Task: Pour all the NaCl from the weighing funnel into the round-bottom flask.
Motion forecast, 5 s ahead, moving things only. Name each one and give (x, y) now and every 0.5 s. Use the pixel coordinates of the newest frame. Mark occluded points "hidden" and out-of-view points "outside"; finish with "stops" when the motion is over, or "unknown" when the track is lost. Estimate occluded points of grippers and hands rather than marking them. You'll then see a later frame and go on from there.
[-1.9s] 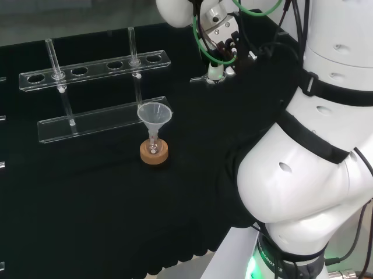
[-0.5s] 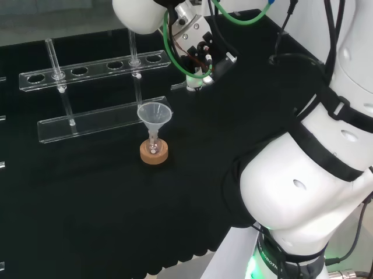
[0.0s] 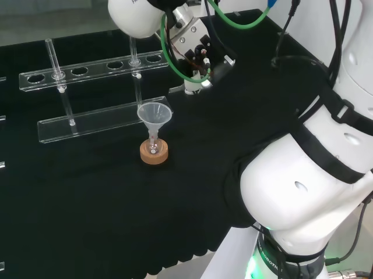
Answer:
clear glass weighing funnel: (191, 87) (188, 93) (184, 98) (181, 99) (180, 99) (180, 98) (178, 97) (176, 96) (176, 98) stops
robot's hand: (197, 90) (194, 97) (191, 100) (188, 102) (187, 100) (187, 100) (185, 99) (183, 97) stops

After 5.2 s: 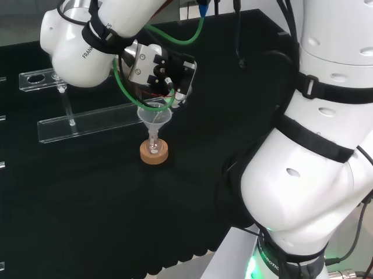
clear glass weighing funnel: (175, 99) (174, 99) (173, 99) (172, 97) (171, 96) (170, 95) (169, 94) (169, 95) (170, 93) (171, 91) (173, 90)
robot's hand: (183, 96) (182, 95) (180, 95) (178, 94) (177, 91) (175, 90) stops

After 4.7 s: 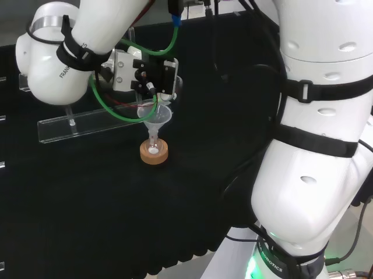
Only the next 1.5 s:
clear glass weighing funnel: (171, 91) (174, 90) (177, 88) (180, 87)
robot's hand: (175, 89) (175, 91) (182, 89) (187, 88)

